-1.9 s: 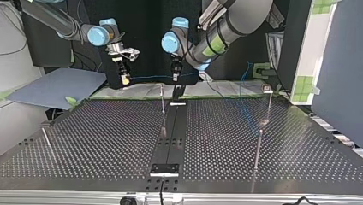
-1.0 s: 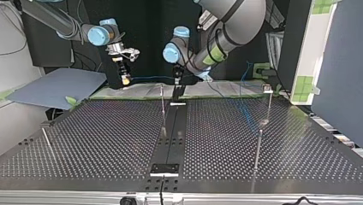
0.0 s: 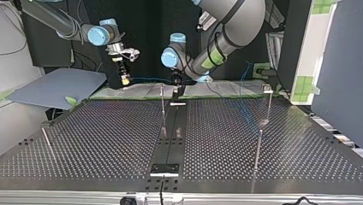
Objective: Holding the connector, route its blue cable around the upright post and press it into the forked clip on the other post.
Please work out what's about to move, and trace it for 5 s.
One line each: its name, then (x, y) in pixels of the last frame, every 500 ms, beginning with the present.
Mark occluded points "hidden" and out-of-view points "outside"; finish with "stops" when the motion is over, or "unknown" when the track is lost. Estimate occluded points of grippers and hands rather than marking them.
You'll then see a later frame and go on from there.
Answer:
robot's left gripper: (176, 89) (176, 88) (175, 83) (169, 81) (168, 83) (167, 85) (167, 86) (168, 87) (170, 88) (170, 90) (171, 92)

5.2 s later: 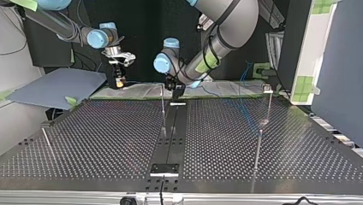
blue cable with connector: (210, 93) (208, 96) (207, 99) (206, 103) (205, 107) (204, 108) (204, 108) (204, 108) (204, 105) (205, 100) (205, 96)
robot's left gripper: (171, 93) (170, 96) (172, 101) (173, 104) (179, 107) (180, 109) (180, 108) (180, 108) (175, 105) (180, 98) (173, 98)
robot's right gripper: (122, 83) (119, 85) (117, 86) (115, 87) (113, 89) (112, 92) stops

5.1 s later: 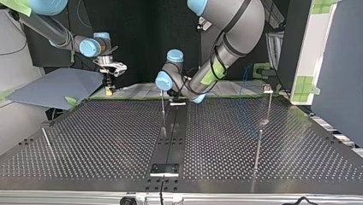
robot's left gripper: (173, 98) (173, 94) (173, 93) (172, 92) (170, 85) (170, 83) (166, 80) (161, 83) (160, 83) (156, 80) (163, 79)

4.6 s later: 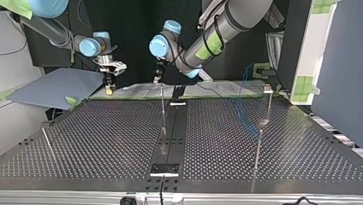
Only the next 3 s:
robot's left gripper: (157, 80) (165, 79) (168, 80) (169, 80) (168, 79) (164, 74) (168, 72)

